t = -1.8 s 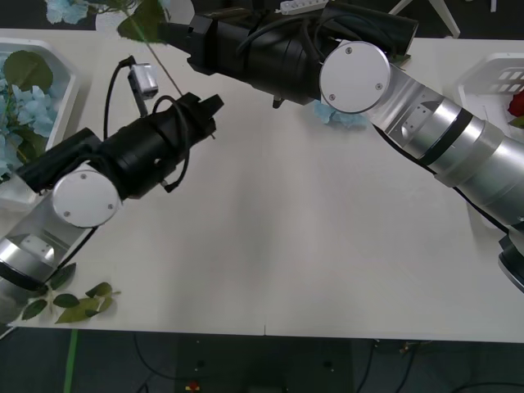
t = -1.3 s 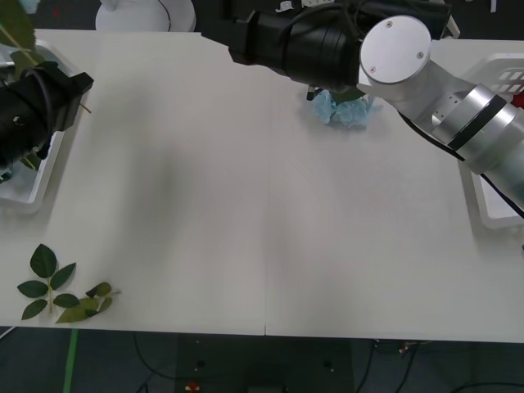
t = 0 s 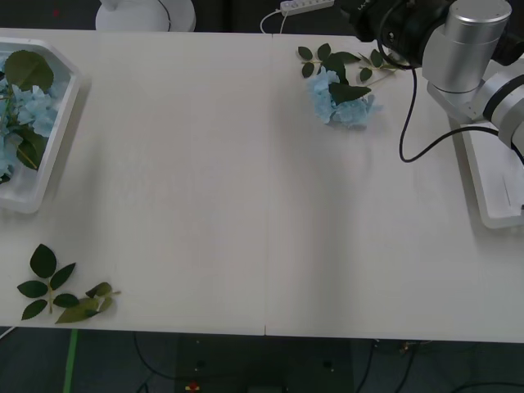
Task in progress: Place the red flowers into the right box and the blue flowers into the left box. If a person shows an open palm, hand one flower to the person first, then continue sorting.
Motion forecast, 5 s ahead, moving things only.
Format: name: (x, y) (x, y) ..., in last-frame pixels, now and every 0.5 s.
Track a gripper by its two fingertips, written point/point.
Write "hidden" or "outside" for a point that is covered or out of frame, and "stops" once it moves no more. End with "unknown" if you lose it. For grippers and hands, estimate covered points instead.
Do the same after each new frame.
blue flower with stem: (347, 94) (347, 94) (347, 94) (347, 94) (347, 94) (347, 94) (347, 94) (347, 94) (347, 94) (346, 138) (366, 191)
robot's left gripper: outside (45, 79)/(44, 117) (122, 180)/(93, 186) (156, 201)/(107, 208) (136, 191)/(104, 170) (120, 219)/(105, 184) (126, 213)/(112, 179) (164, 188)/(152, 156) (184, 192)/(177, 159) (189, 195)/(182, 162) (189, 195)/(183, 162)
robot's right gripper: outside/(346, 6) (371, 18)/(335, 34) (342, 46)/(314, 70) (339, 52)/(350, 91) (369, 100)/(407, 104) (373, 97)/(407, 77) (357, 109)/(382, 80) (338, 112)/(349, 97) (340, 108)/(340, 108) (332, 150)/(332, 150) (370, 164)/(370, 164)

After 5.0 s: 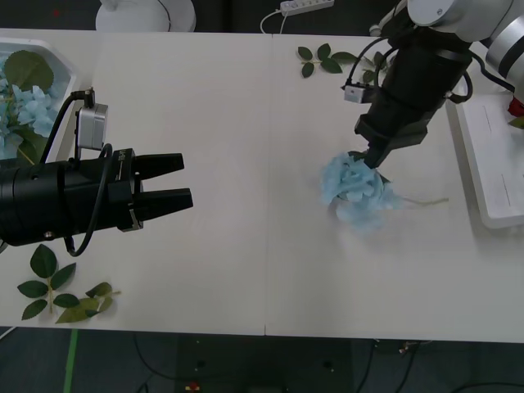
blue flower with stem: (366, 191) (363, 198) (361, 205) (364, 207) (364, 207) (364, 207) (364, 207) (363, 208) (362, 209) (356, 190) (325, 104)
robot's right gripper: (370, 164)/(370, 164) (372, 181)/(372, 181) (341, 185)/(347, 178) (384, 193)/(402, 151) (401, 215)/(423, 175) (378, 224)/(398, 187) (369, 235)/(389, 200) (361, 235)/(381, 201) (366, 223)/(372, 214) (363, 216)/(363, 215) (332, 124)/(333, 123)

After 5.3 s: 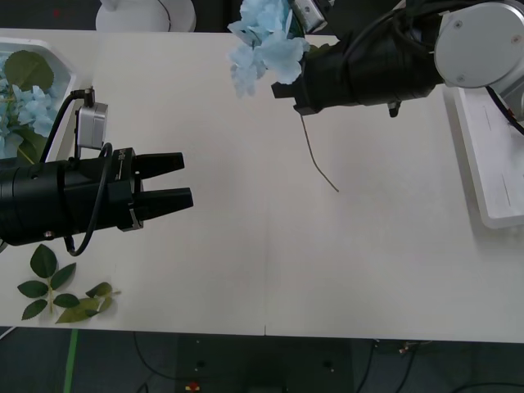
blue flower with stem: (277, 59) (209, 20) (163, 9) (162, 8) (163, 8) (164, 8) (165, 8) (165, 8) (158, 8) (147, 7) (81, 4)
robot's left gripper: (189, 194)/(183, 162) (189, 194)/(183, 162) (189, 196)/(183, 163) (162, 175)/(160, 162) (172, 132)/(165, 126) (214, 127)/(199, 123) (246, 111)/(226, 110) (246, 109)/(240, 110) (243, 109)/(242, 109) (241, 107)/(240, 107) (144, 93)/(144, 93)
robot's right gripper: (278, 89)/(279, 89) (205, 46)/(206, 46) (162, 26)/(164, 26) (162, 24)/(164, 24) (163, 24)/(165, 24) (165, 24)/(167, 24) (165, 24)/(167, 24) (166, 24)/(167, 24) (167, 23)/(170, 23) (143, 25)/(187, 21) (184, 41)/(222, 26)

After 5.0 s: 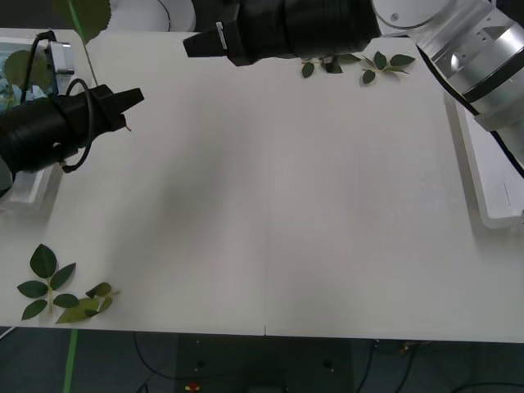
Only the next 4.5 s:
blue flower with stem: (74, 4) hidden hidden (8, 69) (8, 74) stops
robot's left gripper: (137, 93)/(136, 93) (36, 90)/(36, 91) outside outside outside outside (96, 126)/(79, 126) (137, 133)/(132, 123) (128, 156)/(133, 140) (131, 167)/(139, 147)
robot's right gripper: (192, 44)/(228, 27) (297, 84)/(305, 38) (361, 105)/(357, 50) (361, 108)/(356, 52) (361, 120)/(357, 69) (362, 122)/(358, 72) stops

